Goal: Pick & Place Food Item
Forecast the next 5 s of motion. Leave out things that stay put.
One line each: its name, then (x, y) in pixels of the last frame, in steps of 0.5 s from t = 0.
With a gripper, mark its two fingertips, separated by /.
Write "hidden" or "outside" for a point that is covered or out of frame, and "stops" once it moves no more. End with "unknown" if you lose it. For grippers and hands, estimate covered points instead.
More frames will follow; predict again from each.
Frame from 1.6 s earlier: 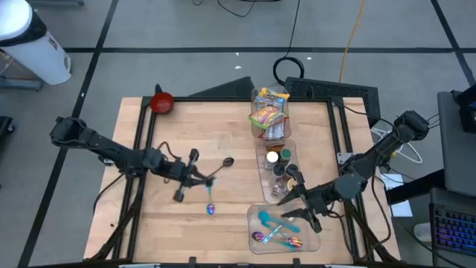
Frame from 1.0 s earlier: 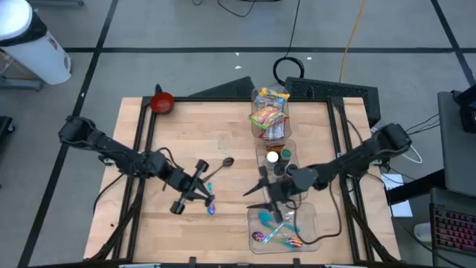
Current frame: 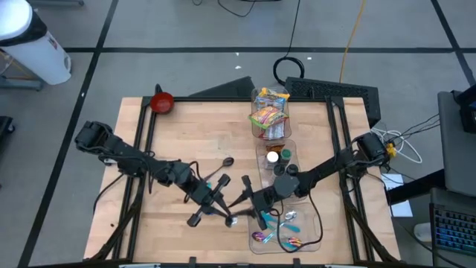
silver spoon with blue patterned handle: (225, 217) (228, 213) (232, 209) (236, 203) (241, 197) (245, 198) (247, 200) (248, 204) (258, 222) (280, 232) (294, 237)
robot's left gripper: (233, 218)/(232, 219) (229, 222)/(228, 223) (236, 212)/(236, 212) (240, 203)/(240, 205) (245, 197)/(245, 198) (245, 200)/(245, 200) (246, 197)/(245, 200) (246, 198)/(243, 205) (230, 179)/(225, 195) (204, 174)/(200, 190) (203, 172)/(201, 187)
robot's right gripper: (231, 214)/(228, 207) (234, 221)/(230, 213) (243, 215)/(237, 201) (252, 207)/(248, 193) (249, 206)/(245, 193) (248, 203)/(246, 198) (247, 199)/(247, 199) (252, 204)/(252, 204) (260, 208)/(260, 208) (283, 223)/(283, 223) (296, 230)/(296, 230)

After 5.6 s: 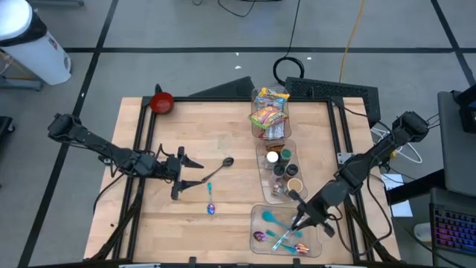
silver spoon with blue patterned handle: (293, 235) (292, 236) (278, 228) stops
iridescent spoon with teal handle: (210, 199) (210, 199) (210, 199) (210, 199) (210, 199) (210, 199) (213, 198) (220, 196) (222, 193) (224, 192) (228, 188)
robot's left gripper: (204, 168)/(203, 183) (204, 168)/(203, 183) (204, 168)/(203, 183) (211, 173)/(213, 185) (213, 178)/(216, 191) (206, 185)/(206, 198) (217, 190)/(214, 204) (219, 174)/(224, 186) (232, 183)/(230, 197) (232, 186)/(229, 199) (230, 190)/(230, 194)
robot's right gripper: (293, 231)/(292, 230) (297, 237)/(287, 226) stops

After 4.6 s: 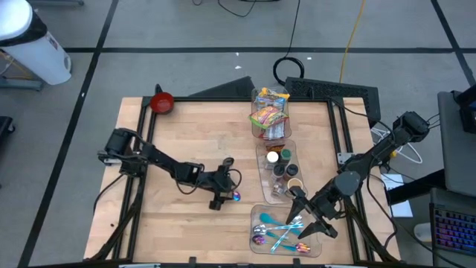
iridescent spoon with teal handle: (225, 192) (228, 188) (226, 184) (205, 171) (222, 181) (246, 190) (246, 190) (260, 207) (282, 237) (283, 244) (281, 243)
robot's left gripper: (232, 186)/(229, 199) (230, 191)/(230, 193) (233, 190)/(233, 190) (213, 167)/(213, 168) (232, 183)/(232, 184) (253, 190)/(253, 190) (253, 189)/(253, 189) (252, 189)/(251, 199) (251, 180)/(251, 194) stops
robot's right gripper: (298, 238)/(287, 225) (298, 238)/(286, 225) (294, 235)/(284, 221) (281, 214)/(275, 198) (259, 197)/(257, 182) (253, 199)/(252, 184) (251, 189)/(251, 188) (257, 193)/(257, 193) (293, 244)/(292, 244) (290, 244)/(290, 244) (292, 241)/(289, 238)

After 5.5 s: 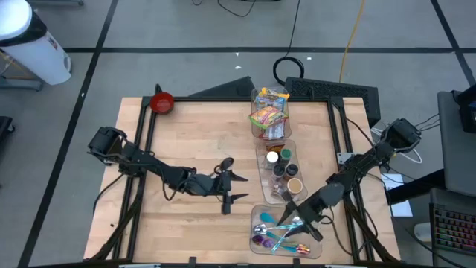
black spoon: (219, 169) (219, 169) (219, 169) (219, 168) (220, 172) (225, 188) (232, 211) (234, 211) (236, 212) (237, 212) (261, 222)
robot's left gripper: (248, 180)/(249, 194) (219, 159)/(225, 169) (219, 161)/(225, 169) (221, 165)/(221, 166) (221, 164)/(221, 164) (232, 196)/(232, 196) (239, 212)/(239, 213) (245, 208)/(244, 209) (244, 211)/(243, 211) (244, 206)/(242, 212) (245, 196)/(243, 213)
robot's right gripper: (284, 237)/(277, 228) (272, 214)/(267, 202) (270, 203)/(267, 191) (270, 202)/(267, 192) (270, 202)/(267, 192) (269, 199)/(266, 189) (260, 207)/(258, 191) (251, 211)/(248, 197) (251, 210)/(251, 210) (252, 209)/(252, 209) (280, 227)/(280, 227)

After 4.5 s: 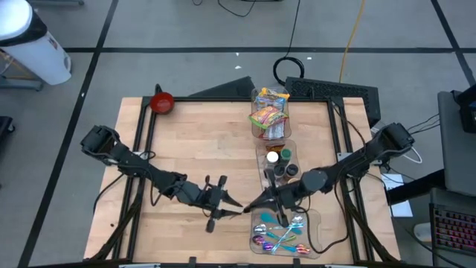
black spoon: (237, 212) (261, 222) (285, 232) (295, 238) (279, 234) stops
robot's left gripper: (244, 206)/(242, 212) (245, 196)/(243, 213) (246, 192)/(244, 209) (246, 193)/(244, 209) (246, 193)/(244, 209) (217, 178)/(214, 194) (200, 161)/(199, 177) (191, 159)/(188, 174) stops
robot's right gripper: (252, 209)/(252, 209) (280, 227)/(280, 227) (298, 235)/(298, 235) (299, 236)/(297, 234) (300, 238)/(291, 229) (309, 233)/(300, 225) (309, 208)/(303, 199) (303, 178)/(302, 167) (309, 170)/(308, 160) (302, 172)/(301, 162) (298, 161)/(297, 153)

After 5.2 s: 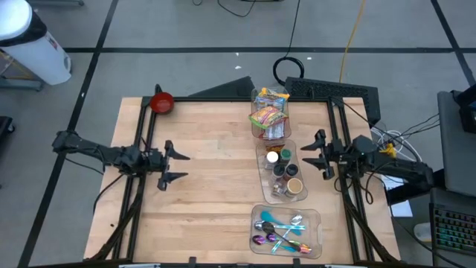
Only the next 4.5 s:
robot's right gripper: (299, 162)/(297, 153) (298, 160)/(297, 151) (297, 160)/(296, 151) (299, 137)/(303, 130) (296, 146)/(298, 139) stops

